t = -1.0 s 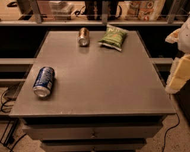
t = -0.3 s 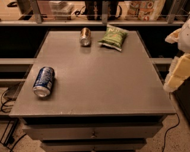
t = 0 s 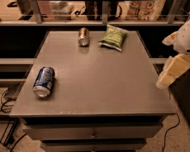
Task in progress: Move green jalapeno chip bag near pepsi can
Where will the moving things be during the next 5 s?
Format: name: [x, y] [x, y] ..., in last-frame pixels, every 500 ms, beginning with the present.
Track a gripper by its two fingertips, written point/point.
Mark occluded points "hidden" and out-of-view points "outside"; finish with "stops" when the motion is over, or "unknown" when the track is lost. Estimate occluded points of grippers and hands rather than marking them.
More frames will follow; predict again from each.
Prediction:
green jalapeno chip bag: [114, 37] [114, 37] [114, 37] [114, 37] [114, 37] [114, 37] [114, 37] [114, 38] [113, 38] [110, 37] [111, 35]
robot gripper: [160, 86]/[160, 78] [147, 76]/[148, 69] [134, 63]/[135, 57] [133, 62]/[134, 56] [127, 60]/[129, 55] [118, 54]/[120, 49] [109, 48]/[110, 43] [107, 47]/[109, 39] [104, 46]/[108, 36] [109, 44]/[111, 36] [113, 41]/[113, 37]

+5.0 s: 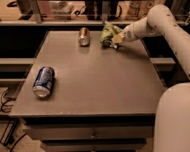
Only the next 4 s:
green jalapeno chip bag: [111, 35] [110, 32] [108, 23] [105, 17] [102, 19] [89, 32] [75, 50] [66, 65] [64, 74]
robot gripper: [113, 41]/[113, 37] [112, 38]/[112, 34] [110, 28]/[110, 24] [108, 23]/[108, 19] [105, 25]/[106, 21] [95, 37]/[95, 32] [82, 53]/[83, 48] [73, 69]/[74, 63] [68, 80]/[70, 74]

